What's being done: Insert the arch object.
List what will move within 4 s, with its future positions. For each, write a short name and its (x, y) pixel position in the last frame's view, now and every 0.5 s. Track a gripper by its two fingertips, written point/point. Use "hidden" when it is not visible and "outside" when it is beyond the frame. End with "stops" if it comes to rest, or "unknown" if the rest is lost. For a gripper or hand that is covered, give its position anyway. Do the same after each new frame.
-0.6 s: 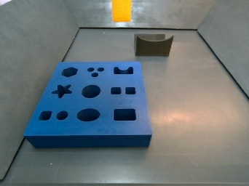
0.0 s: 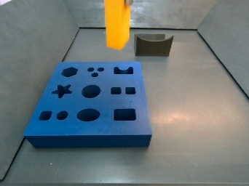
orange arch block: (118, 23) (118, 35) (119, 47) (122, 51) (123, 54) (124, 54) (121, 52) (128, 60) (126, 70)
robot gripper: (129, 5)/(116, 1) (126, 25)/(116, 19) (124, 42)/(117, 35) (124, 48)/(120, 39) (123, 52)/(123, 43) (123, 52)/(124, 43) (121, 50)/(121, 42) (128, 60)/(128, 51) (126, 71)/(126, 61)

